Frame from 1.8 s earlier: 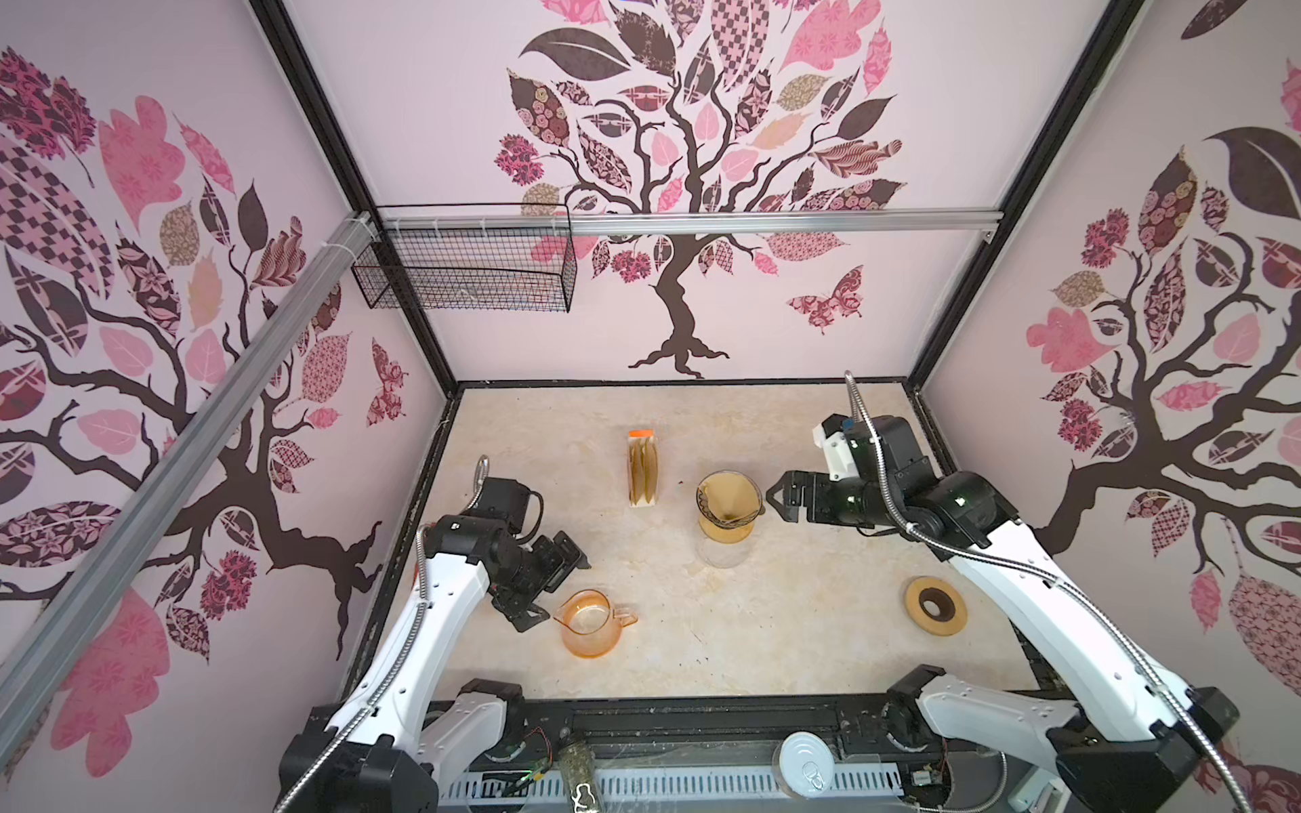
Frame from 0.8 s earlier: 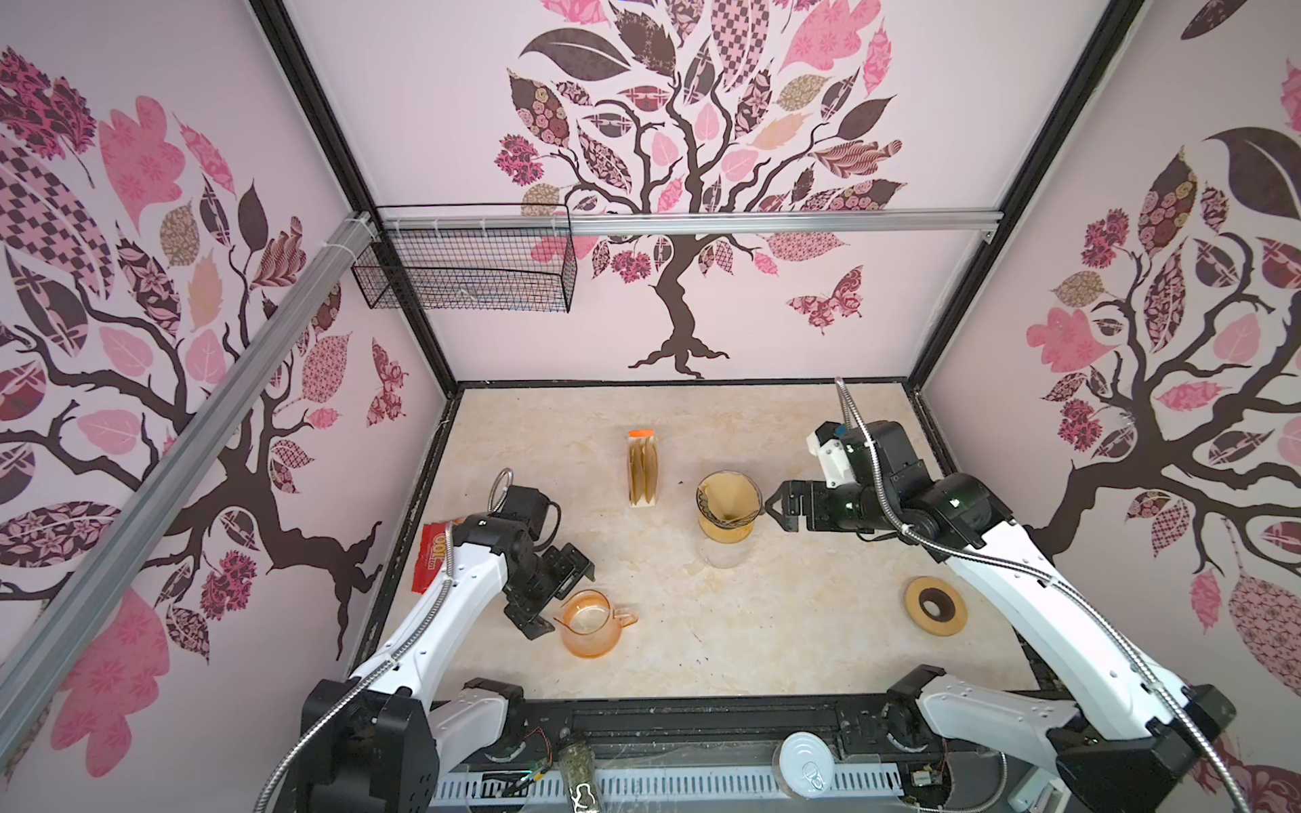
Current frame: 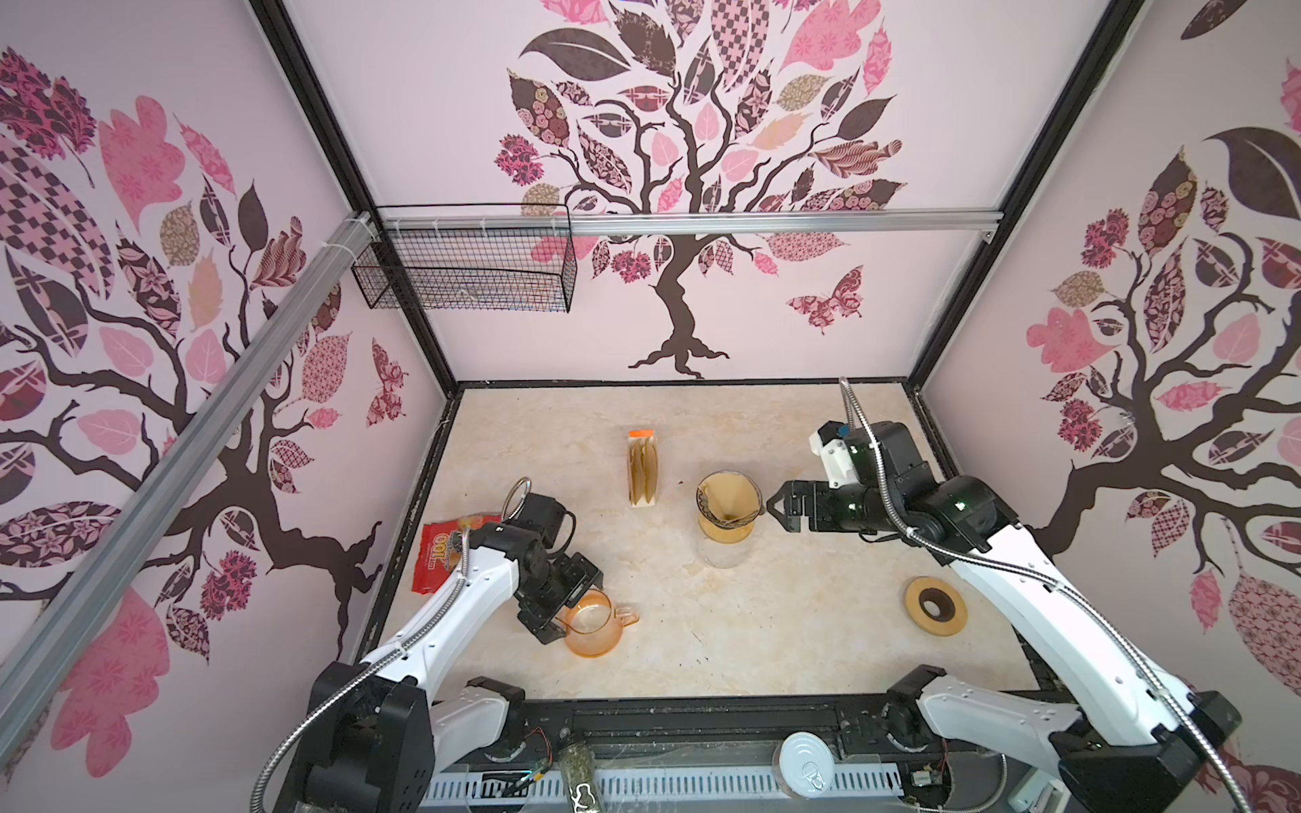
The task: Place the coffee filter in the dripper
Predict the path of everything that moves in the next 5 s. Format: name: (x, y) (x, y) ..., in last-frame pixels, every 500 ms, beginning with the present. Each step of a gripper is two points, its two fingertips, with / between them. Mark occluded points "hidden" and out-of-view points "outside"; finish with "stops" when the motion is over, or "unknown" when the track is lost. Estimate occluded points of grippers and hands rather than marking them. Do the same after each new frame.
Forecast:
orange glass pitcher: (594, 624) (606, 626) (646, 622) (658, 623) (663, 624) (663, 624) (678, 617) (689, 614) stops
left gripper: (602, 585)/(565, 634) (610, 585)/(575, 632) (655, 571)/(616, 610) (662, 562)/(623, 600) (651, 568)/(624, 602) (638, 596)/(632, 630) (656, 596)/(650, 630) (660, 593)/(656, 627) (642, 575)/(640, 599) (638, 572)/(636, 584) (648, 588)/(646, 597)
right gripper: (766, 502)/(774, 514) (766, 502)/(774, 514) (768, 500)/(777, 514) (768, 500)/(777, 513) (768, 500)/(777, 512) (768, 500)/(777, 512) (769, 501)/(777, 513) (771, 502)/(779, 514) (782, 499)/(790, 512) (818, 516)/(835, 536) (870, 553)/(901, 586)

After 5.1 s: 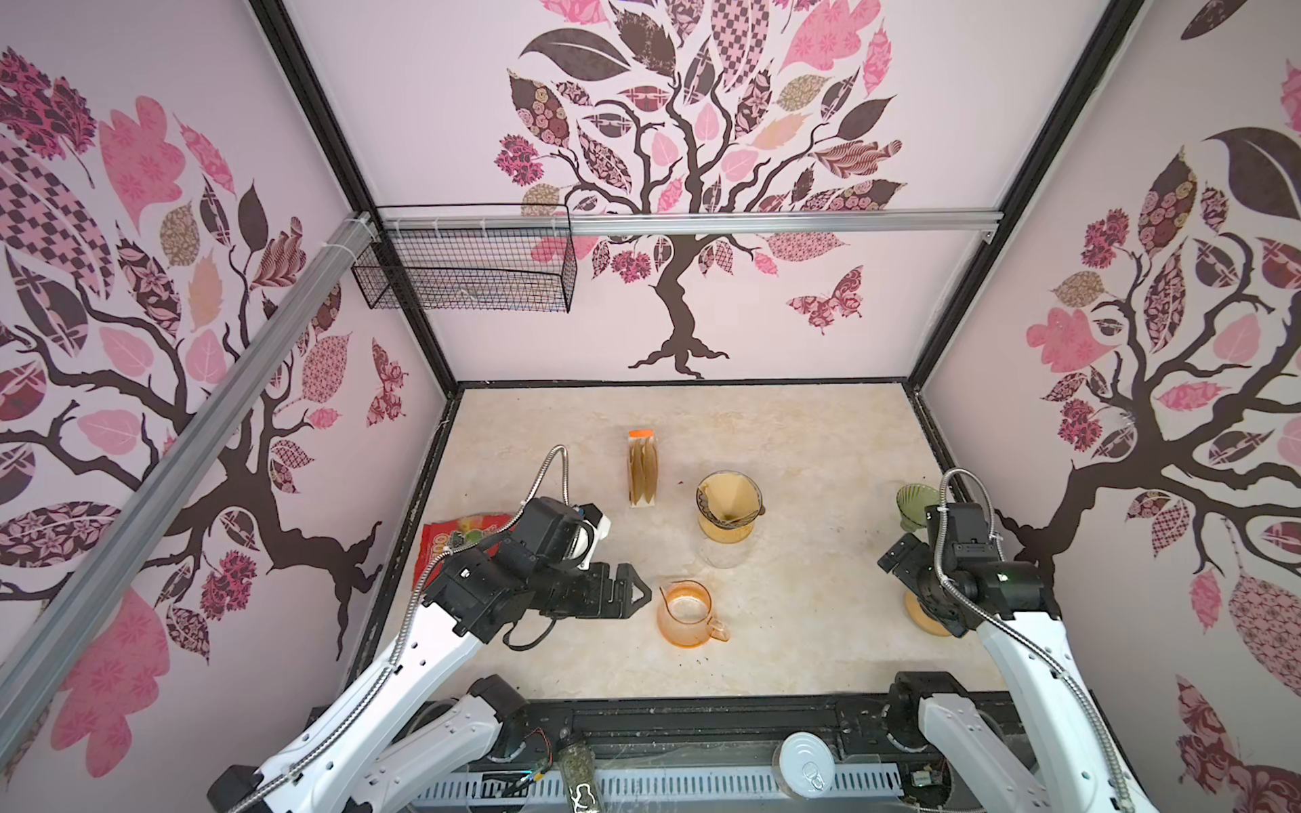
left gripper: (650, 591)/(648, 600) (650, 593)/(648, 602) (654, 595)/(652, 606) (658, 597)/(655, 609) (663, 599)/(658, 613) (674, 584)/(668, 599) (684, 567)/(678, 581) stops
right gripper: (880, 561)/(915, 596) (905, 563)/(937, 618) (903, 569)/(932, 623) (901, 576)/(926, 627) (901, 578)/(923, 629) (904, 580)/(924, 627) (907, 584)/(925, 624) (914, 582)/(927, 617) (913, 582)/(929, 614) stops

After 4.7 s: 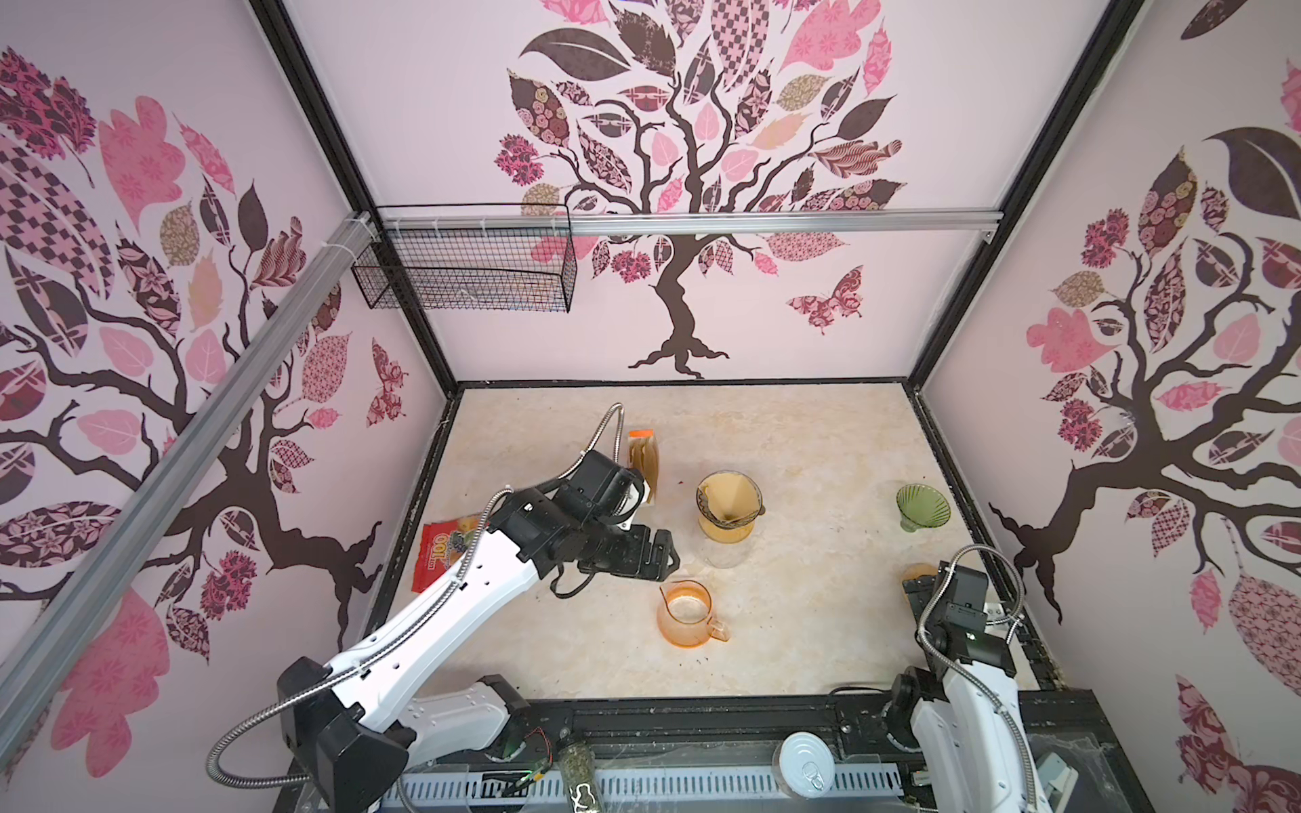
right gripper: (905, 583)/(925, 612) (905, 571)/(922, 606) (905, 563)/(921, 601) (905, 565)/(921, 597) (909, 567)/(919, 591) (906, 564)/(917, 590) (906, 568)/(917, 591) (900, 566)/(913, 594) (894, 561)/(918, 602) (890, 557)/(925, 608) (888, 551)/(929, 605)

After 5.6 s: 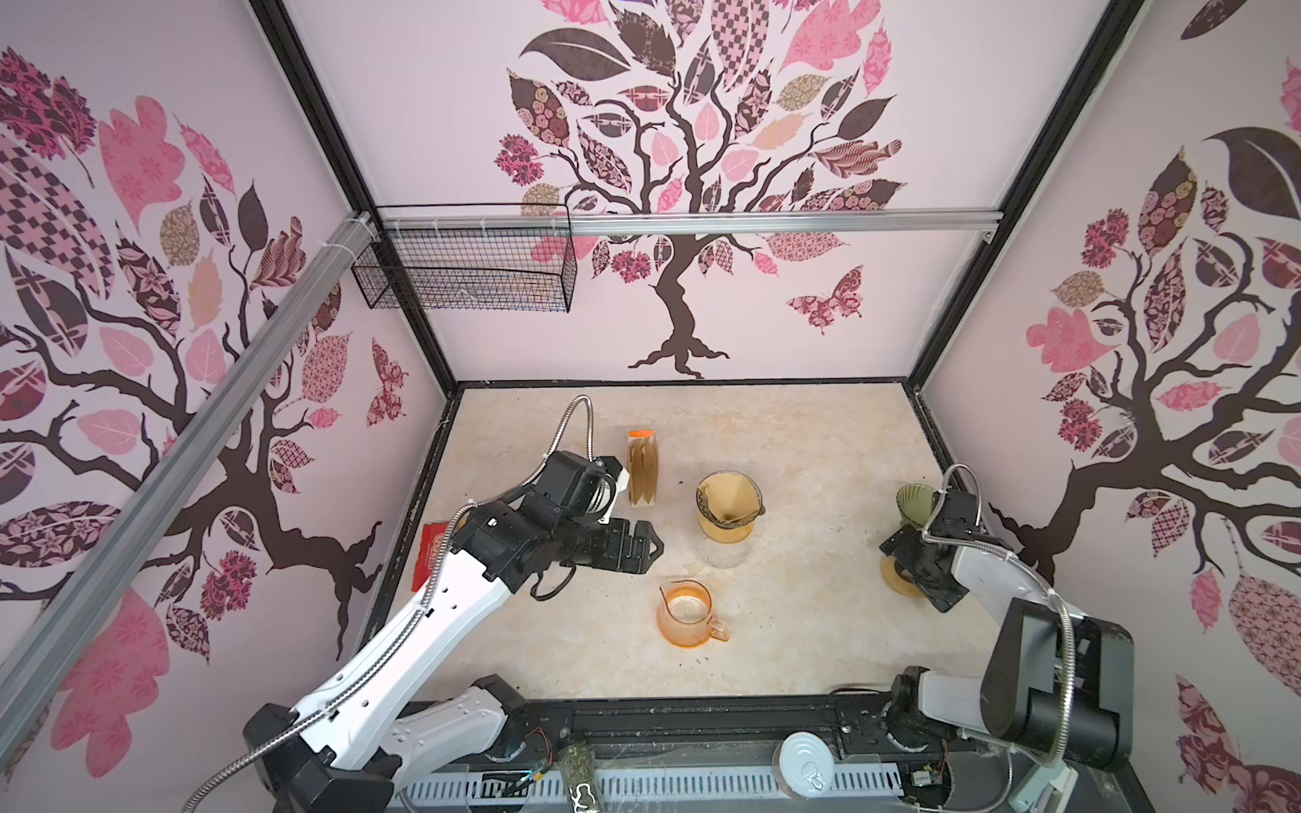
wooden ring dripper holder: (909, 571) hidden (886, 553) (886, 553) (885, 549) (877, 540) (876, 539) (876, 537) (873, 534) (867, 543) (845, 546)
right gripper: (880, 547)/(925, 596) (849, 541)/(891, 584) (869, 546)/(903, 590) (878, 543)/(904, 572) (873, 541)/(896, 562) (869, 537)/(891, 552) (870, 537)/(890, 551) (870, 536)/(890, 550) (872, 534)/(890, 546) (868, 542)/(887, 556) (850, 544)/(867, 555)

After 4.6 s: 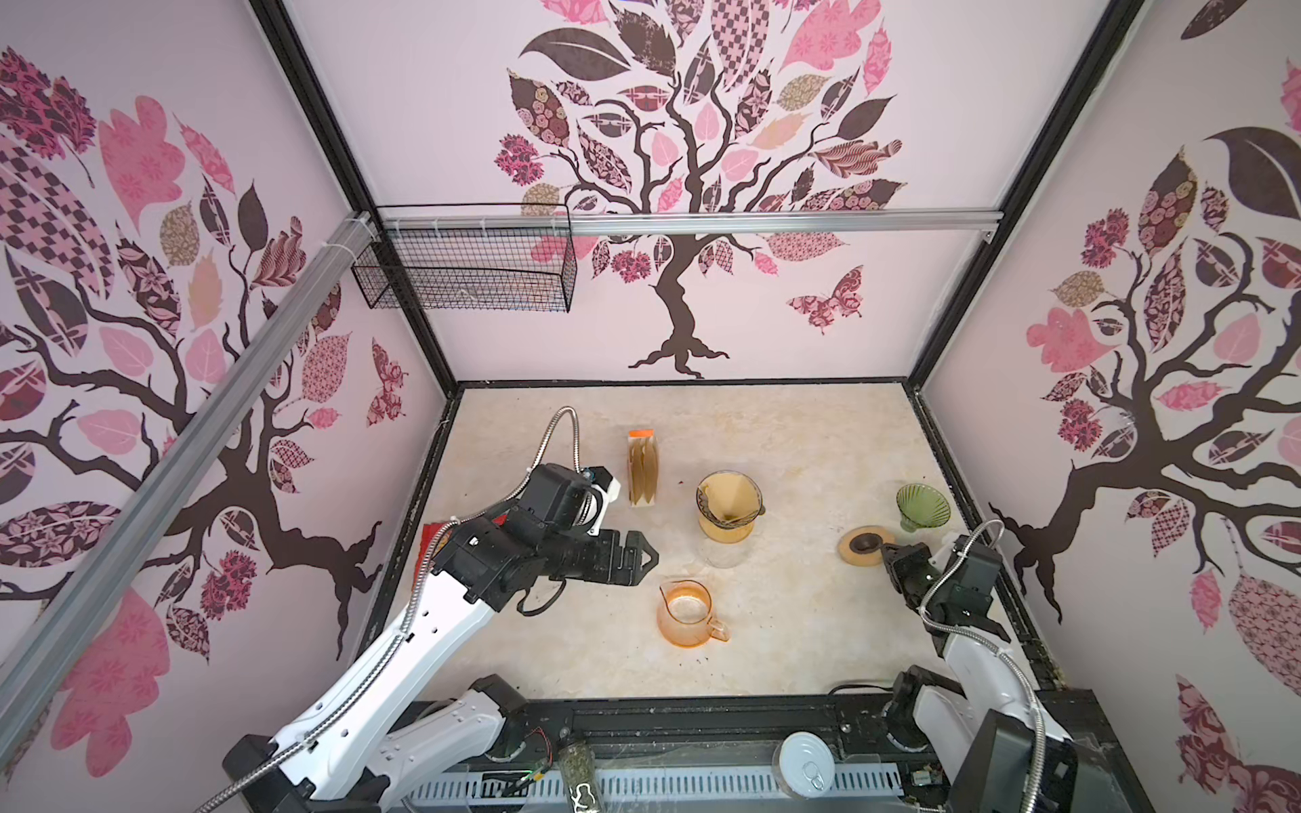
wooden ring dripper holder: (866, 545) (842, 547) (821, 535) (797, 546) (745, 569) (710, 582) (696, 588) stops
right gripper: (868, 543)/(886, 557) (848, 545)/(864, 555) (829, 530)/(844, 540) (808, 537)/(823, 546) (760, 556)/(772, 565) (726, 568)/(736, 576) (712, 575)/(722, 582) stops

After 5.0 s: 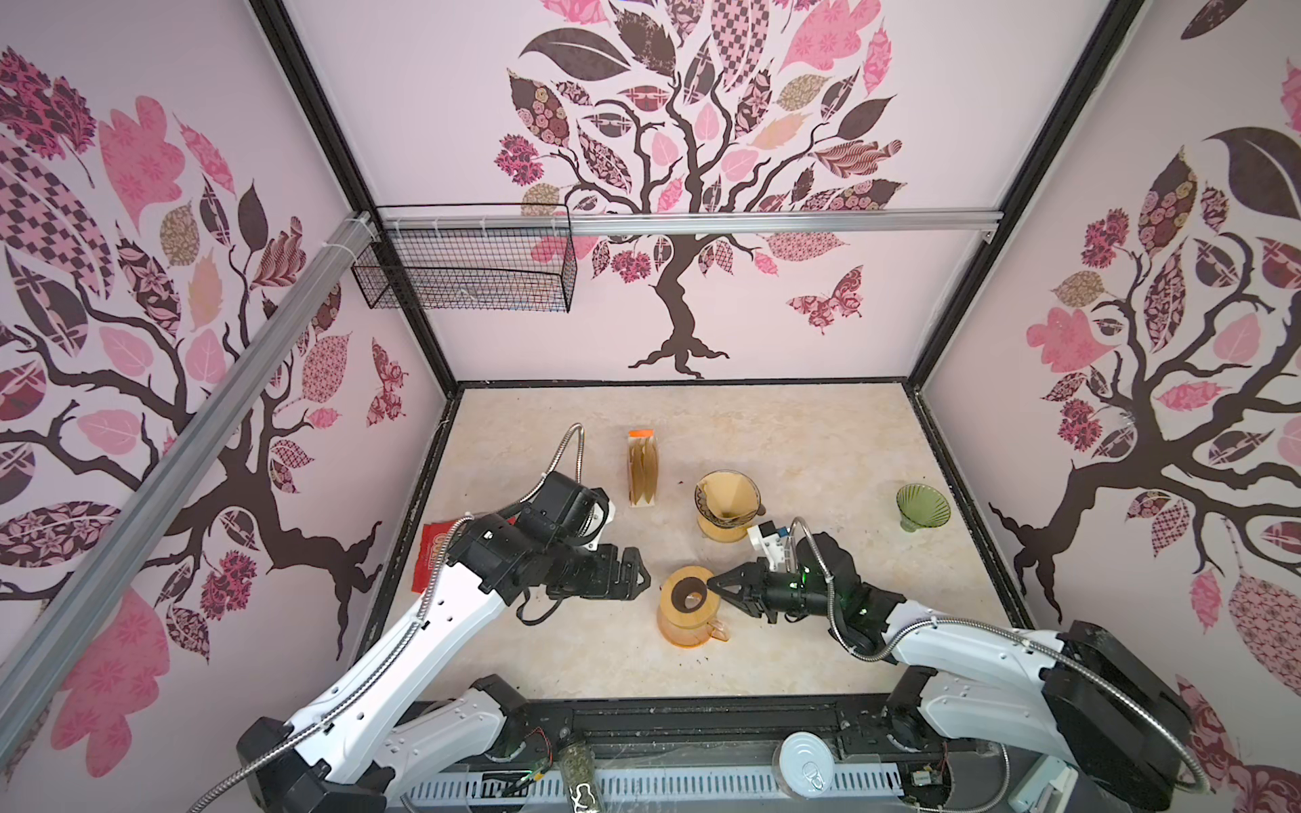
left gripper: (650, 575)/(648, 587) (650, 575)/(648, 587) (653, 575)/(650, 587) (653, 575)/(651, 587) (655, 575)/(653, 587) (657, 577)/(653, 589) (673, 584)/(666, 599) (687, 577)/(670, 597) (701, 579)/(676, 601) (714, 592)/(684, 611) (723, 598)/(690, 616)
right gripper: (705, 581)/(716, 589) (707, 585)/(718, 591) (707, 586)/(718, 594) (708, 584)/(718, 595) (709, 577)/(720, 593) (709, 575)/(722, 591) (722, 565)/(737, 577) (738, 549)/(750, 560) (750, 537)/(760, 546) (758, 527)/(767, 537) (772, 510)/(780, 523)

